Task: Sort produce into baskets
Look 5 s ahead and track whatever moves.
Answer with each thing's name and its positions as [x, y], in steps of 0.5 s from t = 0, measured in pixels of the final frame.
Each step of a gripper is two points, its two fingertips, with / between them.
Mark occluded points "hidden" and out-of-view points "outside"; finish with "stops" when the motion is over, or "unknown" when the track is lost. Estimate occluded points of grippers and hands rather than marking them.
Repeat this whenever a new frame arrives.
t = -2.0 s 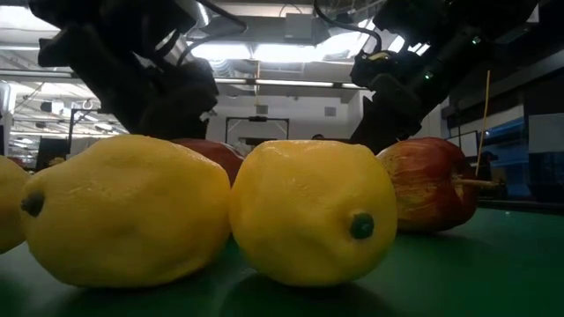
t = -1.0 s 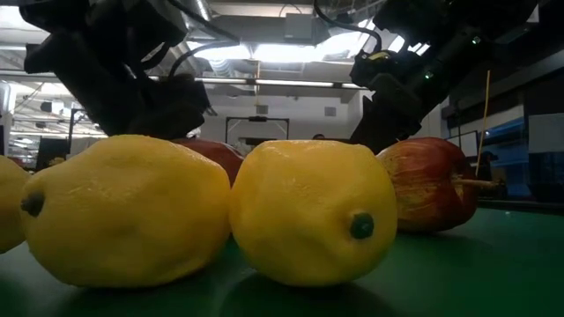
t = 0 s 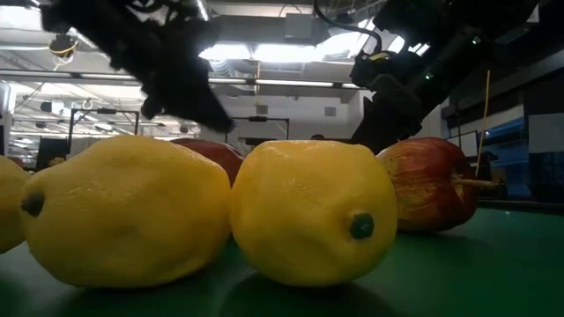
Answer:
robot's left gripper: [226, 128]/[231, 125] [250, 108]/[255, 106] [253, 143]/[257, 142] [255, 146]/[266, 142] [270, 129]/[271, 113] [217, 149]/[200, 138] [212, 166]/[197, 158] [211, 205]/[196, 202] [206, 221]/[194, 220] [212, 220]/[208, 218] [224, 207]/[223, 204]

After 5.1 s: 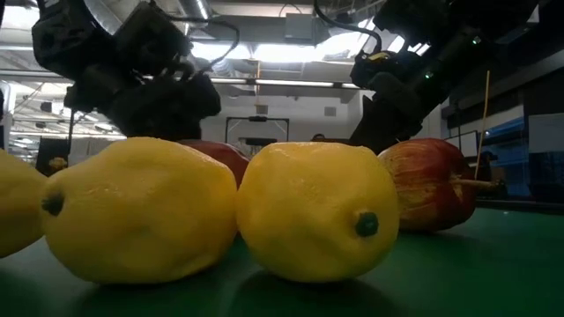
robot's left gripper: [230, 195]/[229, 192] [259, 131]/[263, 128] [263, 110]/[269, 108] [257, 122]/[269, 116] [274, 132]/[270, 121] [269, 174]/[258, 169] [254, 181]/[235, 171] [261, 184]/[243, 173] [273, 199]/[249, 191] [277, 206]/[251, 199] [291, 223]/[266, 218]

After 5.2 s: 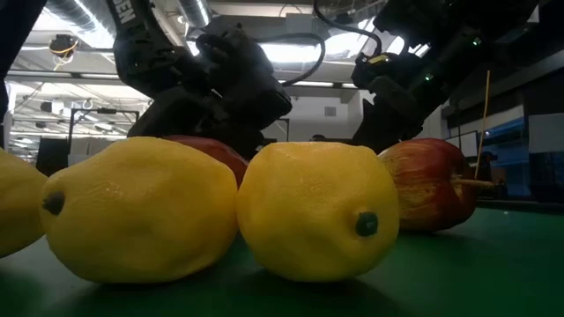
white garlic bulb: hidden hidden hidden [139, 71] [19, 16] hidden hidden hidden hidden hidden hidden
robot's left gripper: [298, 224]/[274, 219] [295, 221]/[282, 215] [287, 157]/[274, 146] [166, 89]/[141, 59] outside outside outside outside outside outside outside

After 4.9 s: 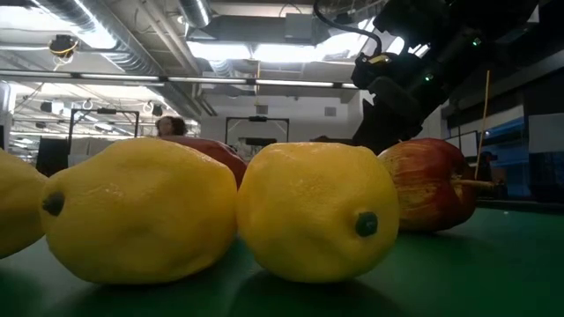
dark red apple: [197, 179] [197, 179] [197, 179] [197, 179] [197, 179] [197, 179] [197, 179] [197, 179] [208, 180] [221, 183] [229, 185]
robot's left gripper: outside [100, 69]/[81, 28] [232, 87]/[242, 59] [252, 56]/[267, 22] [243, 115]/[263, 91] [248, 104]/[264, 78] [218, 114]/[233, 74] [168, 99]/[148, 30] [181, 160]/[139, 107] [193, 184]/[188, 172] [232, 136]/[212, 138]
robot's right gripper: [344, 153]/[354, 158] [344, 153]/[354, 158] [344, 153]/[354, 158] [344, 153]/[355, 159] [350, 151]/[354, 159] [390, 48]/[373, 74] [418, 65]/[404, 81] [410, 58]/[395, 78] stops

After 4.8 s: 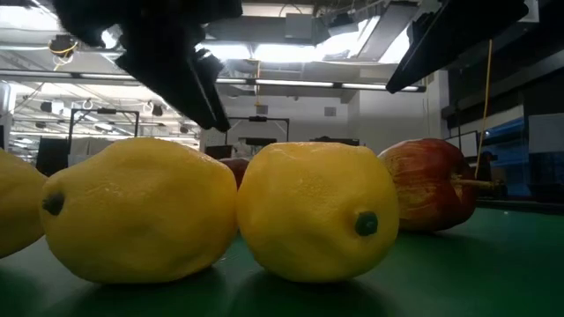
dark red apple: [229, 185] [229, 185] [229, 185] [252, 155] [279, 121] [306, 86] [427, 38] [527, 2] hidden hidden hidden
robot's left gripper: [226, 133]/[211, 130] [216, 149]/[197, 138] [227, 136]/[228, 129] [229, 178]/[233, 185] [225, 191]/[228, 199] [291, 118]/[303, 104] [400, 5]/outside outside outside outside [474, 24]/outside
robot's right gripper: [411, 61]/[395, 79] [409, 61]/[394, 79] [408, 62]/[394, 79] [411, 67]/[397, 82] [411, 68]/[397, 82] [431, 41]/[420, 45] outside outside outside outside outside/[454, 4]

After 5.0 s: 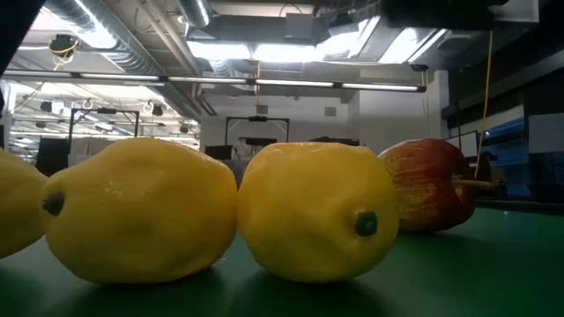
robot's left gripper: [504, 20]/outside [388, 46]/[363, 21] [419, 108]/[388, 105] [432, 163]/[407, 166] [427, 171]/[410, 170] [419, 162]/[408, 159] [420, 123]/[415, 115] [391, 137]/[373, 135] [402, 135]/[382, 132] [415, 178]/[398, 185] [420, 180]/[408, 186]

